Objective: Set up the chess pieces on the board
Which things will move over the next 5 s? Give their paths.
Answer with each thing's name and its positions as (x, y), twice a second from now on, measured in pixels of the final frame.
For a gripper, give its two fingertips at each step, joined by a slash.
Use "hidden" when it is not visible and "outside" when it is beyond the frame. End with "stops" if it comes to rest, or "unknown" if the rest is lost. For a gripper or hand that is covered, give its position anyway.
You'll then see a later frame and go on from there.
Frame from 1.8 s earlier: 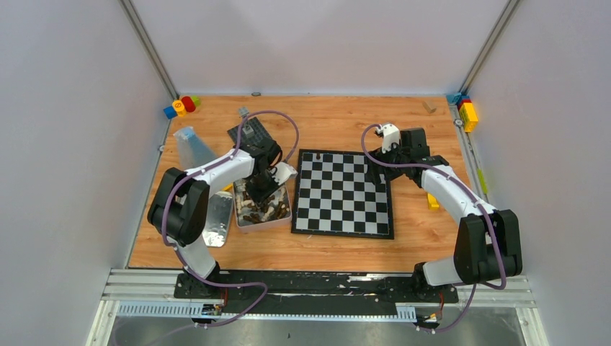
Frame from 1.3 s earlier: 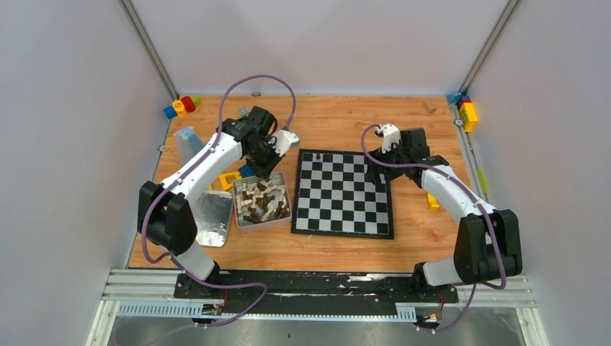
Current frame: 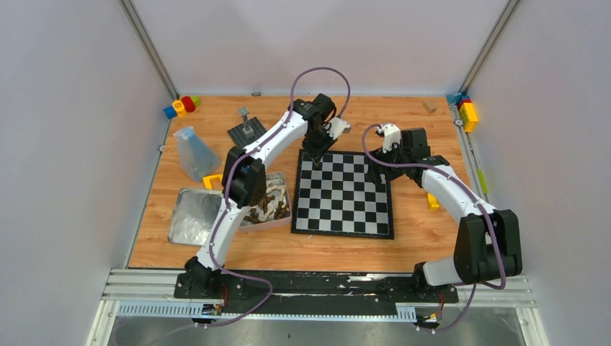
robot's left gripper: (318, 163)/(318, 163) (319, 162)/(320, 163) (318, 162)/(319, 164) (315, 159)/(321, 166) (268, 165)/(276, 174) (248, 203)/(254, 212) (256, 196)/(261, 203) (273, 185)/(277, 190) (271, 186)/(275, 191) (273, 193)/(277, 198) (273, 194)/(275, 197)

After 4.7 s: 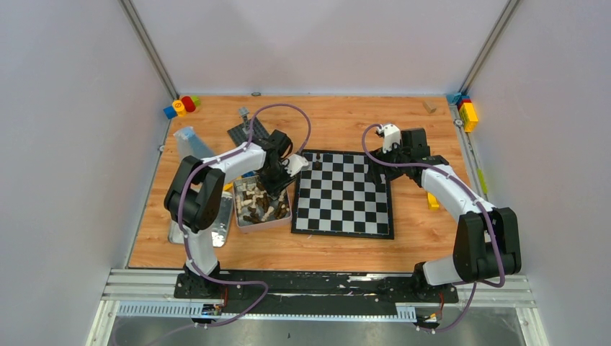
dark brown chess pawn: (275, 198) (279, 190) (284, 182) (311, 176) (318, 174) stops
robot's left gripper: (273, 193)/(276, 198) (275, 196)/(275, 196) (279, 180)/(279, 180) (315, 173)/(315, 173) (324, 171)/(324, 171) (323, 165)/(324, 166) (320, 167)/(321, 168) stops

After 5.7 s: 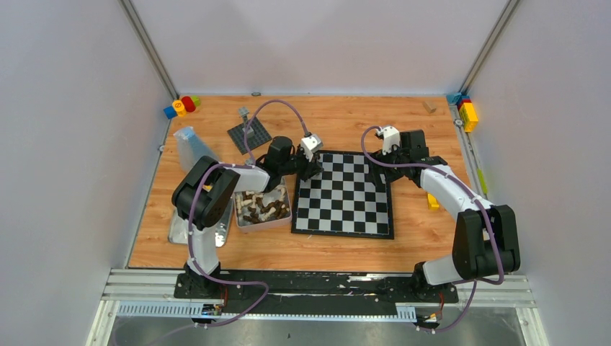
robot's left gripper: (323, 168)/(324, 169) (322, 169)/(323, 171) (320, 166)/(324, 171) (297, 160)/(301, 165) (261, 190)/(264, 197) (268, 198)/(271, 205) (271, 198)/(273, 203) (269, 200)/(272, 205) (266, 205)/(269, 210) (266, 207)/(266, 208) (267, 194)/(268, 196)

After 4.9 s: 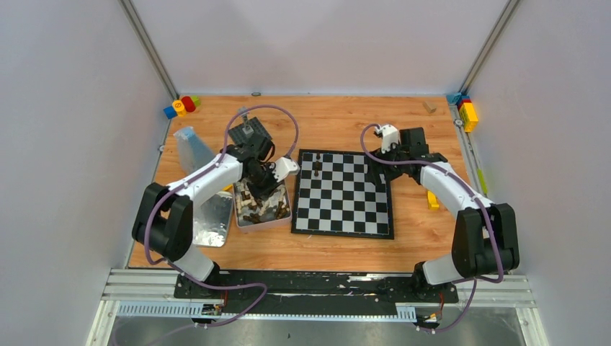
dark brown chess pawn: (265, 199) (279, 190) (293, 181) (302, 178) (302, 177) hidden hidden hidden (317, 181) stops
robot's left gripper: (266, 197)/(267, 199) (276, 192)/(276, 194) (294, 183)/(295, 185) (299, 184)/(300, 186) (300, 183)/(300, 185) (287, 190)/(288, 192) (275, 184)/(276, 185) stops
robot's right gripper: (367, 178)/(383, 170) (343, 161)/(353, 152) (317, 173)/(320, 167) (307, 178)/(309, 174) (304, 177)/(305, 176) (318, 166)/(319, 165) (317, 167)/(319, 166) (312, 177)/(314, 175) (314, 179)/(315, 178) (315, 183)/(316, 181) (314, 185)/(315, 183)

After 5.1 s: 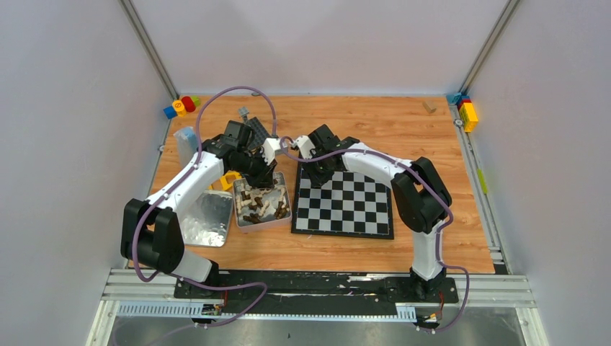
dark brown chess pawn: (267, 190) (267, 190) (267, 190) (269, 189) (276, 184) (304, 163) (313, 170) (313, 177) stops
robot's left gripper: (273, 185)/(274, 186) (273, 185)/(274, 187) (273, 185)/(274, 187) (273, 185)/(274, 187) (280, 184)/(280, 185) (308, 159)/(309, 159) (316, 174)/(317, 174) (312, 178)/(313, 178) (311, 179)/(312, 180) (311, 183)/(312, 184) (312, 183)/(313, 185)
robot's right gripper: (314, 185)/(315, 183) (314, 185)/(316, 183) (314, 185)/(316, 183) (312, 187)/(318, 180) (313, 176)/(321, 169) (313, 170)/(319, 163) (319, 168)/(324, 163) (316, 172)/(319, 171) (315, 174)/(318, 174) stops

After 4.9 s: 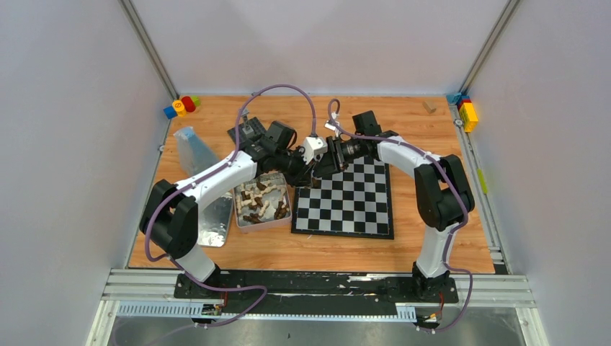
dark brown chess pawn: (312, 181) (310, 181) (310, 180) (322, 172) (324, 168) (323, 166) (323, 165) (324, 165) (326, 162) (326, 162) (327, 170)
robot's left gripper: (311, 183)/(312, 185) (311, 183)/(312, 185) (308, 180)/(311, 185) (306, 176)/(313, 187) (311, 168)/(316, 171) (320, 163)/(322, 162) (322, 164)/(323, 161) (324, 165)/(324, 162) (325, 166)/(326, 165) (325, 166)/(325, 166) (322, 174)/(322, 174)
robot's right gripper: (313, 175)/(315, 176) (310, 178)/(312, 179) (311, 177)/(312, 178) (324, 171)/(325, 171) (329, 160)/(330, 161) (328, 159)/(329, 160) (328, 158)/(329, 159) (329, 158)/(330, 158) (330, 155)/(331, 155) (331, 155)/(332, 156) (346, 147)/(348, 149)

